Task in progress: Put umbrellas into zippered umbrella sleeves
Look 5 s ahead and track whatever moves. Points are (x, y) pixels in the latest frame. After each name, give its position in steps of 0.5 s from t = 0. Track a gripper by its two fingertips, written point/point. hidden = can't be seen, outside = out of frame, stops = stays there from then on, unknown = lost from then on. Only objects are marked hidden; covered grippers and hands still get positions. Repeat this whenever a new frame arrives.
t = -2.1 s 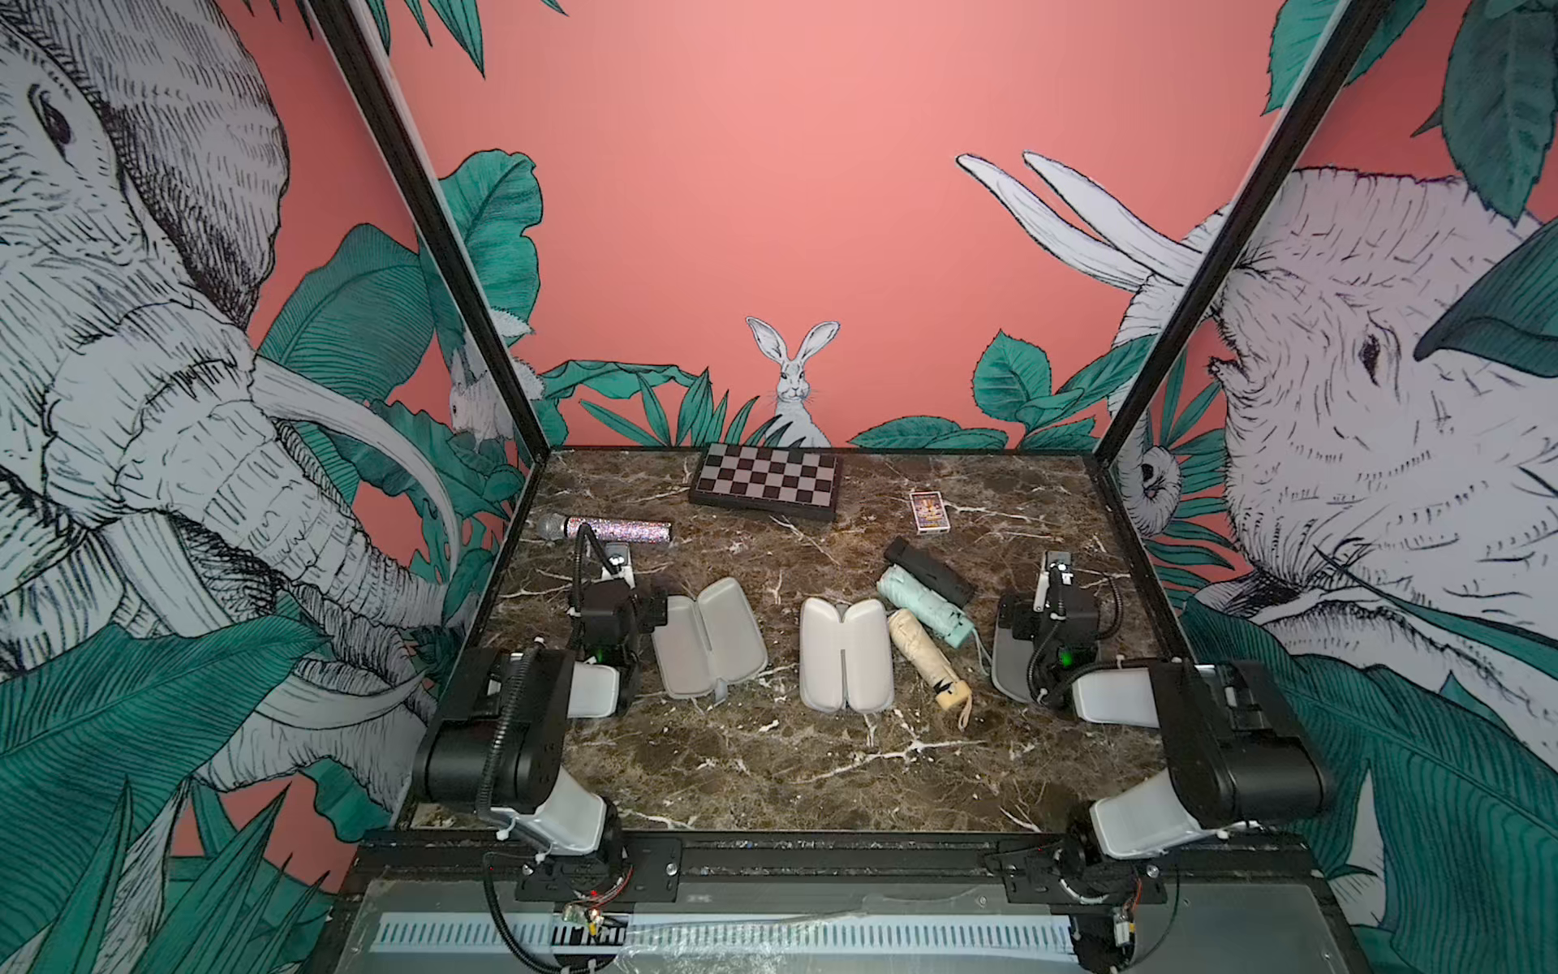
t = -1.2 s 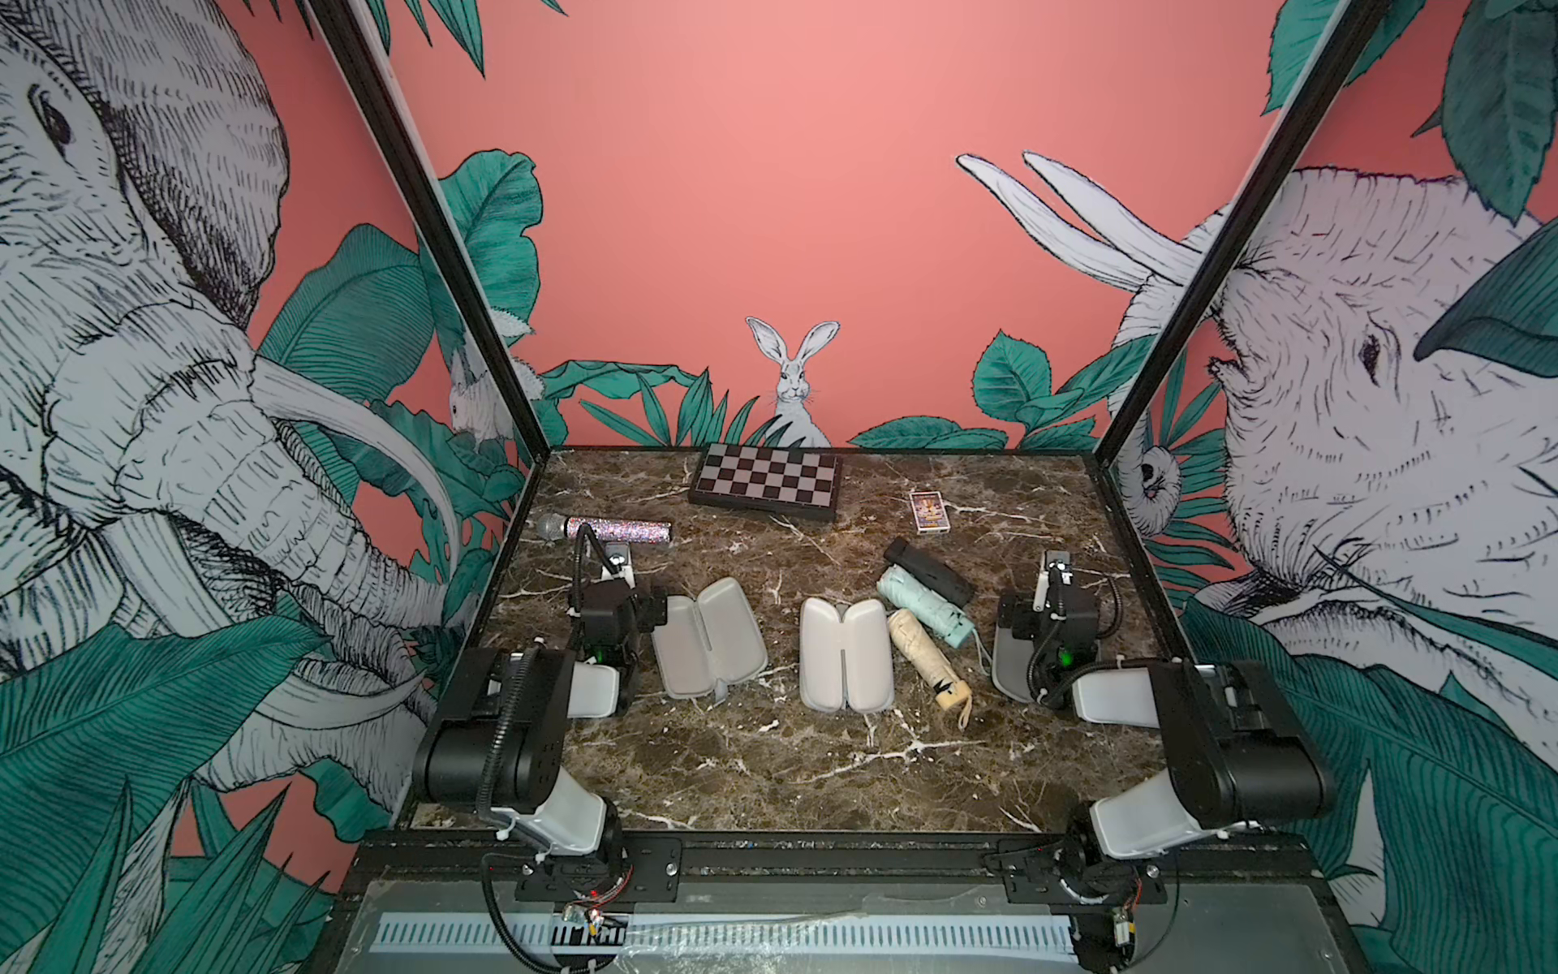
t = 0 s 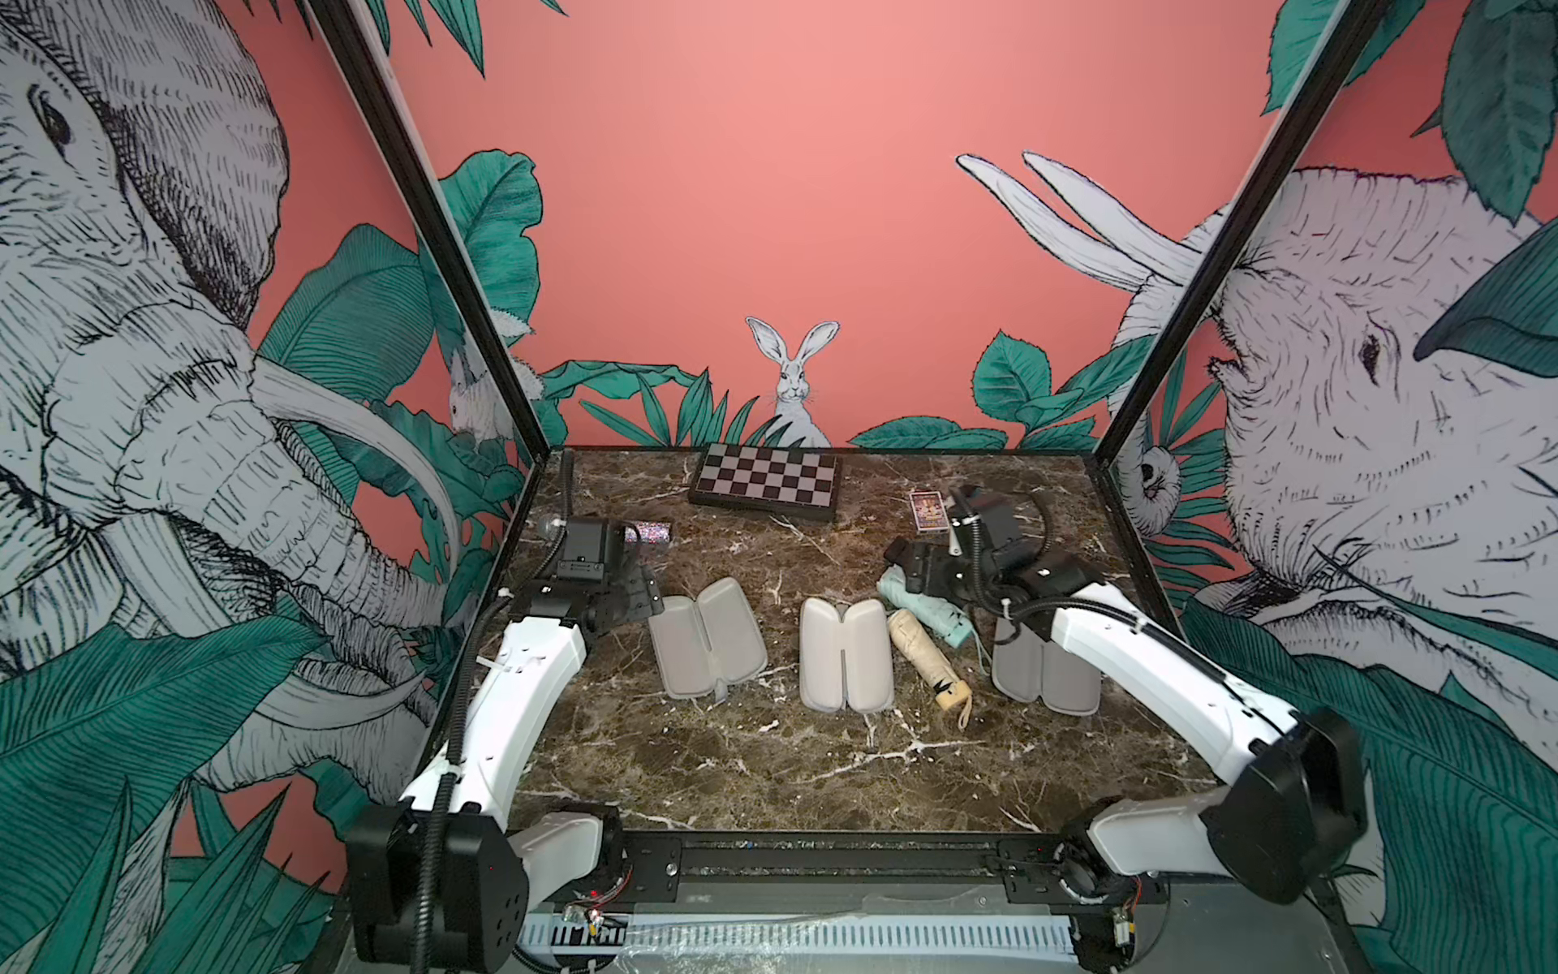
mint green zippered sleeve: (708, 638) (708, 638) (708, 638) (706, 640) (708, 636) (735, 613) (738, 619) (738, 643) (748, 660) (758, 676) (758, 673)
mint green folded umbrella: (925, 606) (925, 606) (925, 606) (925, 606) (925, 606) (925, 606) (925, 606) (887, 605) (822, 602) (758, 600) (738, 618)
robot's left gripper: (595, 604)/(647, 588) (638, 667)/(673, 647) (658, 661)/(675, 651) (656, 663)/(662, 660) (664, 662)/(666, 661) (727, 633)/(727, 632) (698, 653)/(698, 653) (688, 664)/(688, 664) (693, 675)/(693, 675) (713, 688)/(713, 688) (715, 687)/(715, 686)
robot's right gripper: (906, 561)/(955, 571) (871, 612)/(902, 608) (927, 660)/(965, 651) (923, 638)/(951, 634) (917, 601)/(948, 596) (920, 624)/(953, 623) (927, 597)/(965, 594) (897, 599)/(934, 590) (912, 560)/(936, 556) (737, 570)/(757, 572) (726, 607)/(748, 608)

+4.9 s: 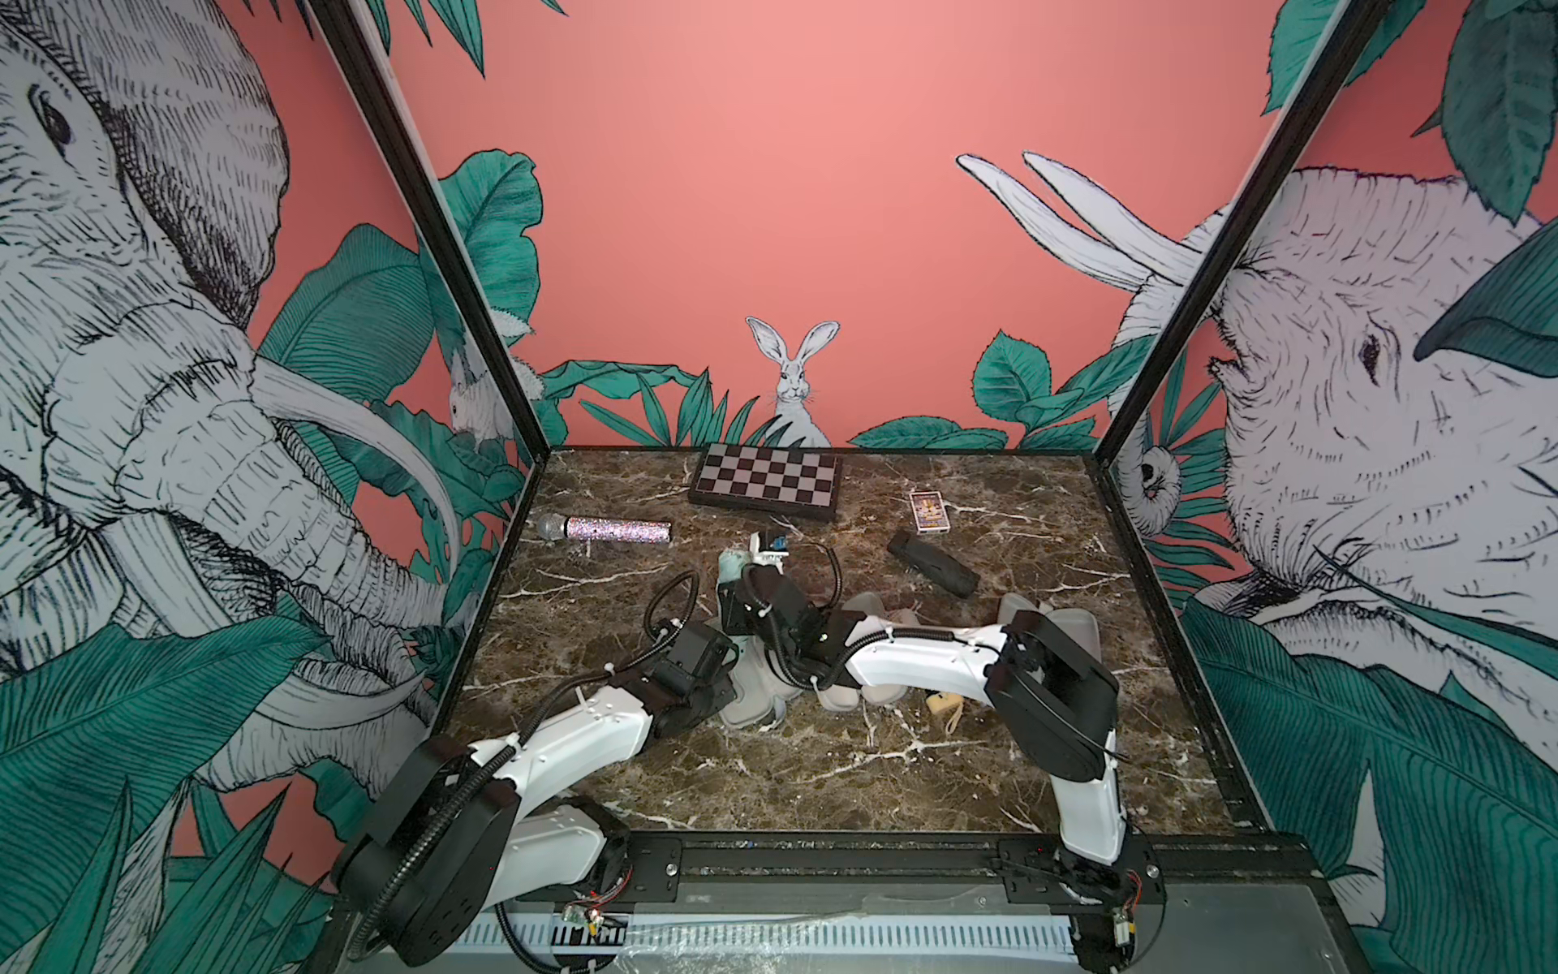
mint green zippered sleeve: (757, 674) (764, 665) (767, 667) (775, 671) (777, 676) (779, 680) (781, 688) (781, 699) (779, 701) (779, 697) (764, 703)
mint green folded umbrella: (735, 606) (747, 662) (757, 670) (761, 678) (761, 682) (760, 685) (760, 693) (760, 704) (759, 703) (757, 702) hidden
robot's right gripper: (720, 588)/(741, 589) (732, 634)/(754, 633) (735, 635)/(756, 633) (737, 651)/(764, 643) (724, 650)/(753, 640) (734, 670)/(753, 663) (742, 681)/(759, 673) (739, 692)/(764, 684) (742, 652)/(786, 640) (782, 663)/(822, 661) (720, 677)/(759, 677)

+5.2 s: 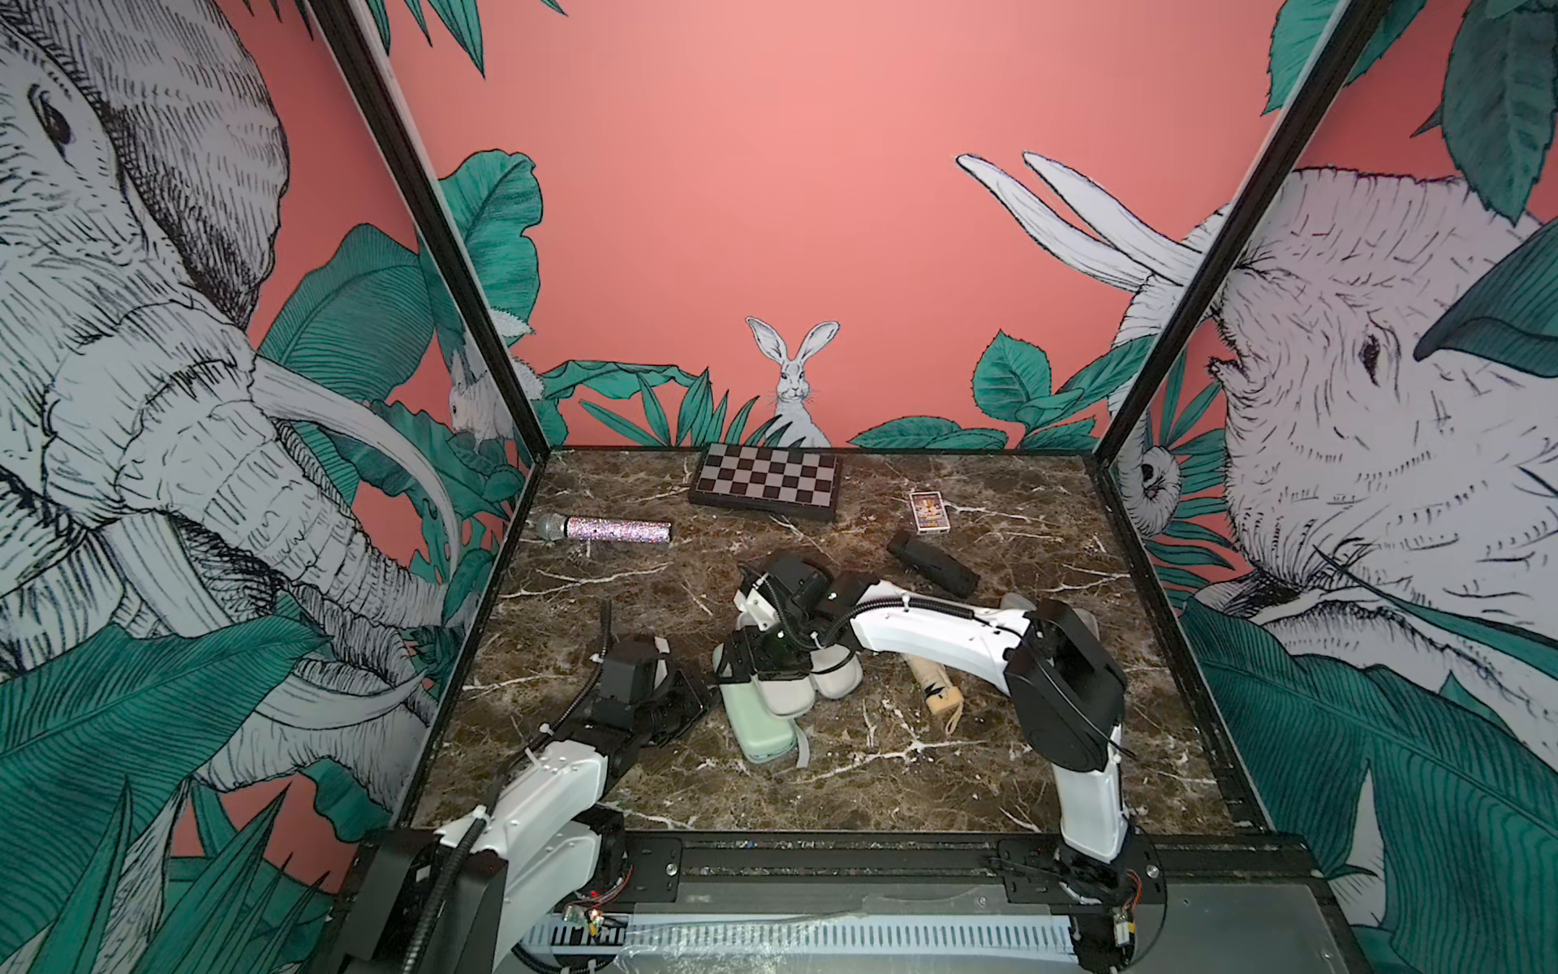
beige zippered sleeve: (806, 650) (811, 647) (820, 653) (816, 667) (819, 669) (820, 667) (820, 667) (847, 631) stops
robot's left gripper: (711, 699)/(724, 684) (711, 666)/(722, 655) (732, 642)/(739, 634) (743, 661)/(749, 655) (733, 676)/(739, 670) (732, 674)/(738, 669) (727, 678)/(734, 673) (714, 675)/(724, 668) (711, 697)/(730, 684) (738, 694)/(745, 688) (737, 695)/(744, 689)
robot's right gripper: (717, 679)/(756, 679) (737, 668)/(776, 667) (733, 673)/(770, 672) (738, 686)/(776, 684) (809, 632)/(851, 619) (759, 696)/(779, 686) (743, 705)/(765, 700) (741, 706)/(778, 694) (743, 718)/(776, 697) (753, 714)/(785, 700) (788, 769)/(819, 742)

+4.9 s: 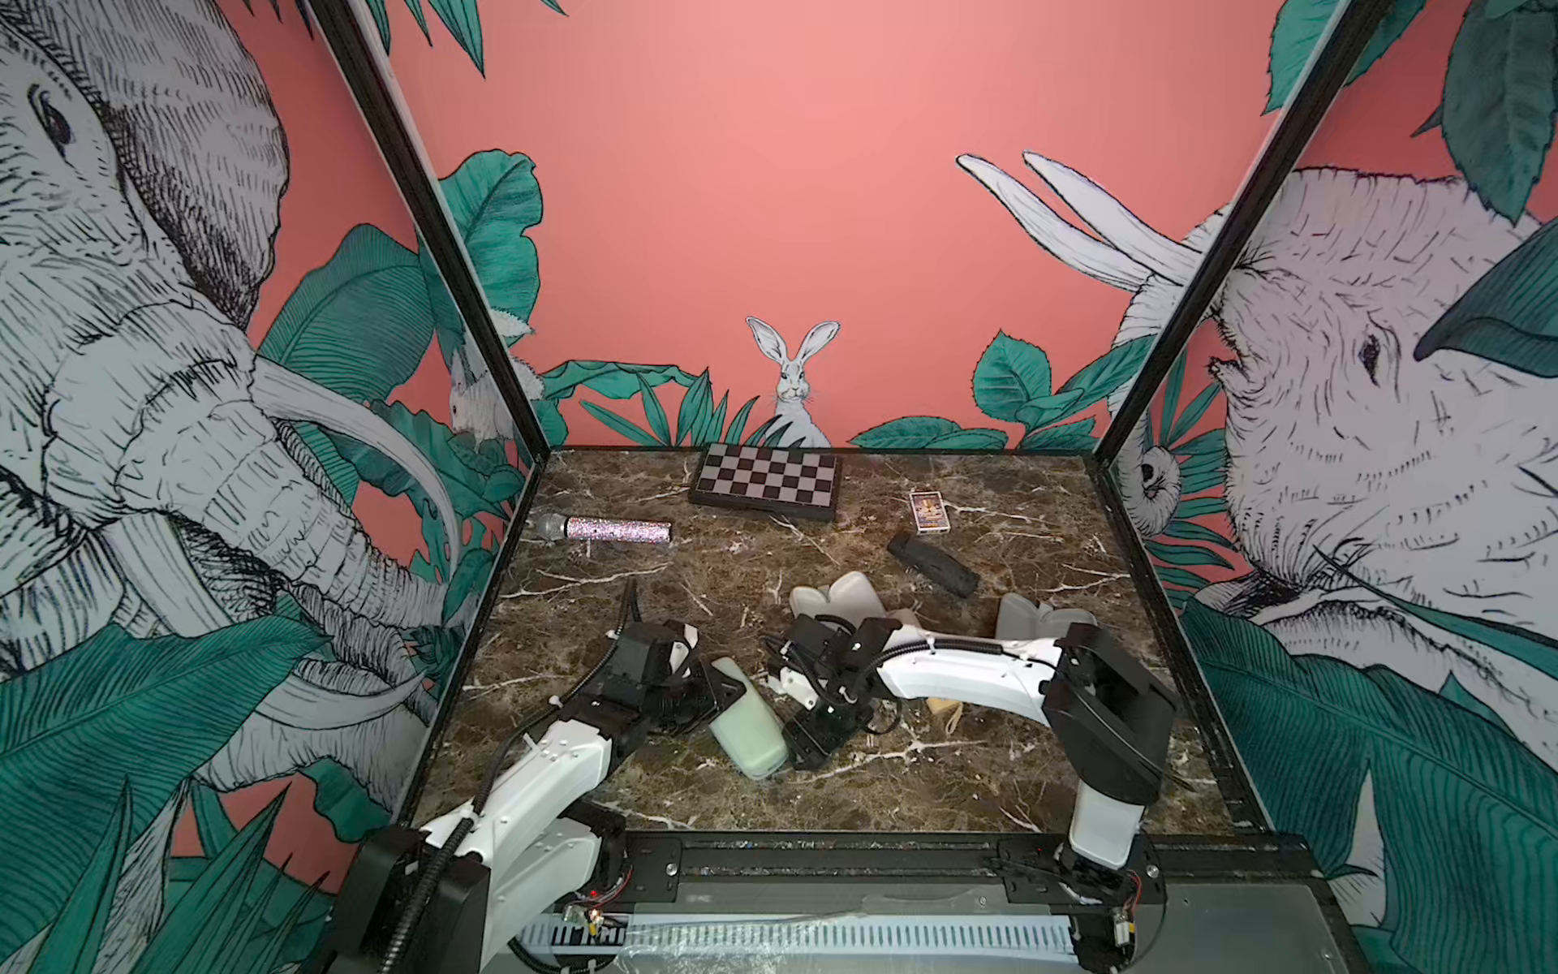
mint green zippered sleeve: (743, 718) (744, 718) (746, 721) (746, 724) (744, 726) (739, 729) (730, 713) (712, 674) (704, 667) (706, 666) (713, 648)
robot's left gripper: (736, 696)/(743, 690) (736, 694)/(744, 688) (739, 687)/(747, 681) (731, 675)/(738, 669) (731, 673)/(736, 667) (727, 670)/(732, 663) (713, 670)/(719, 663) (711, 678)/(722, 666) (650, 641)/(678, 622) (683, 688)/(696, 675) (698, 671)/(704, 662)
robot's right gripper: (793, 763)/(825, 737) (817, 703)/(833, 693) (750, 752)/(797, 709) (747, 752)/(790, 705) (738, 759)/(780, 710) (730, 772)/(769, 719) (760, 729)/(789, 673) (747, 636)/(763, 582) (735, 632)/(779, 596) (693, 669)/(744, 671) (700, 650)/(729, 656)

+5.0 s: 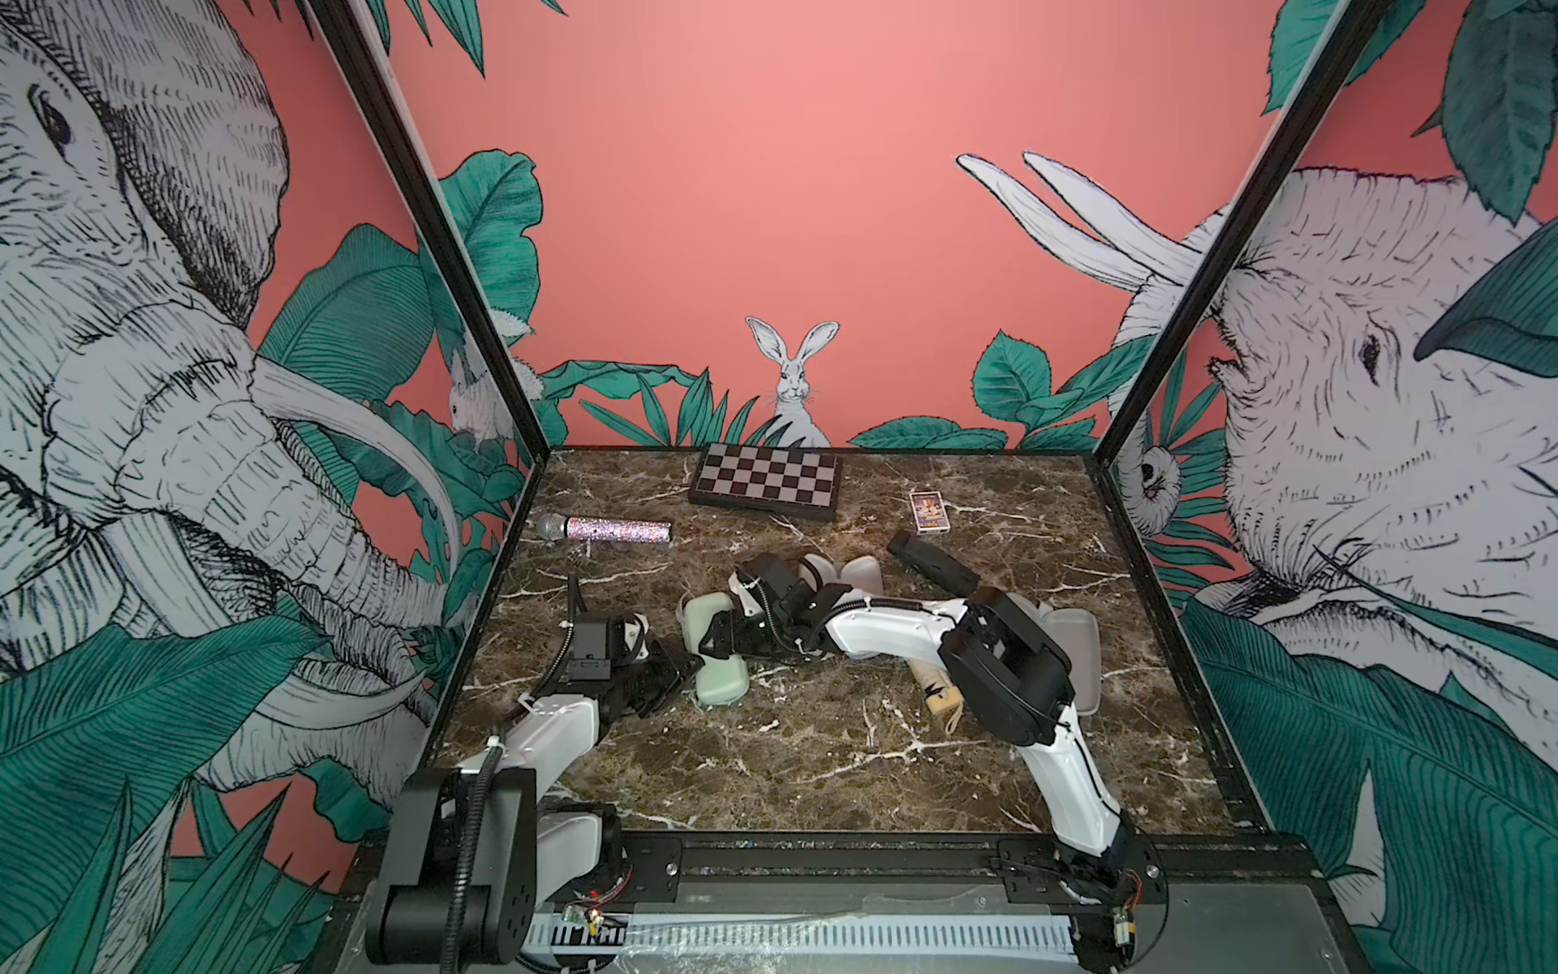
mint green zippered sleeve: (713, 648) (706, 653) (701, 657) (708, 628) (712, 621) (716, 614) (711, 609) (709, 613) (705, 608) (702, 602) (697, 595)
robot's left gripper: (697, 672)/(704, 663) (683, 675)/(701, 652) (684, 671)/(701, 641) (699, 633)/(703, 617) (707, 620)/(711, 606) (705, 620)/(710, 604) (701, 614)/(707, 591) (706, 611)/(713, 585) (707, 600)/(711, 587) (671, 574)/(680, 558) (661, 567)/(675, 552)
robot's right gripper: (697, 651)/(730, 657) (702, 654)/(715, 659) (698, 658)/(708, 665) (705, 634)/(726, 647) (707, 632)/(735, 651) (714, 636)/(727, 647) (712, 633)/(720, 642) (711, 635)/(718, 644) (710, 631)/(725, 650) (728, 633)/(759, 640) (701, 625)/(725, 622)

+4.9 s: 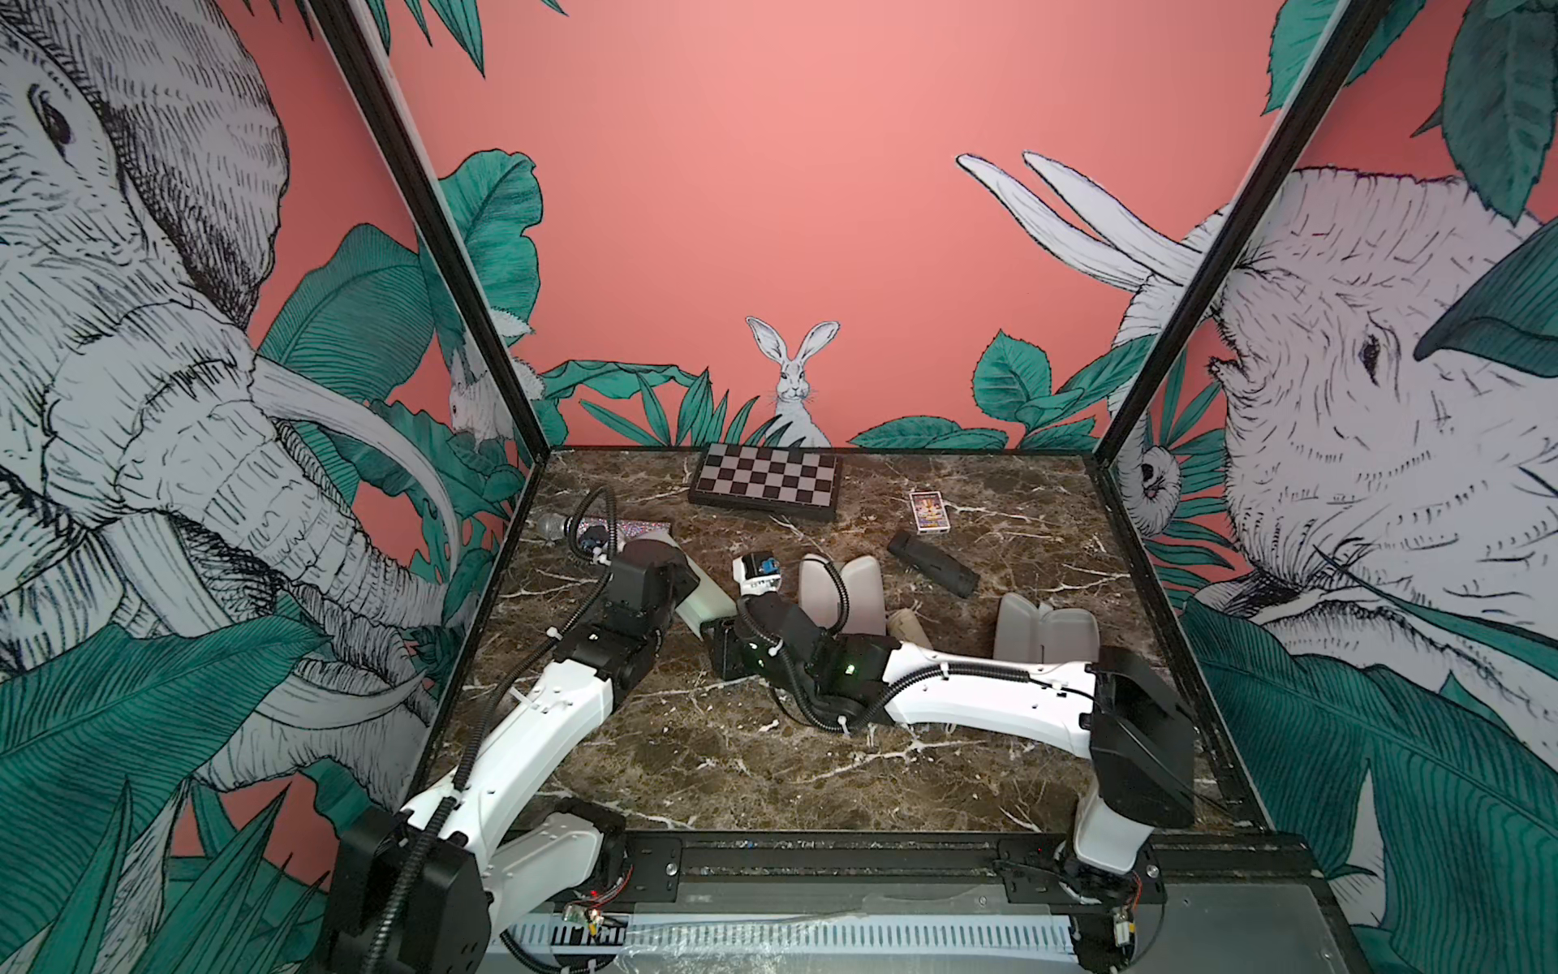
mint green zippered sleeve: (699, 597) (684, 587) (679, 577) (681, 581) (679, 585) (672, 582) (668, 573) (674, 569) stops
robot's right gripper: (701, 627)/(727, 624) (693, 629)/(719, 628) (694, 625)/(716, 624) (700, 619)/(711, 619) (701, 624)/(709, 624) (704, 627)/(709, 627) (742, 639)/(746, 638) (702, 637)/(724, 632) (691, 617)/(712, 613) (700, 615)/(724, 612) (712, 606)/(721, 605)

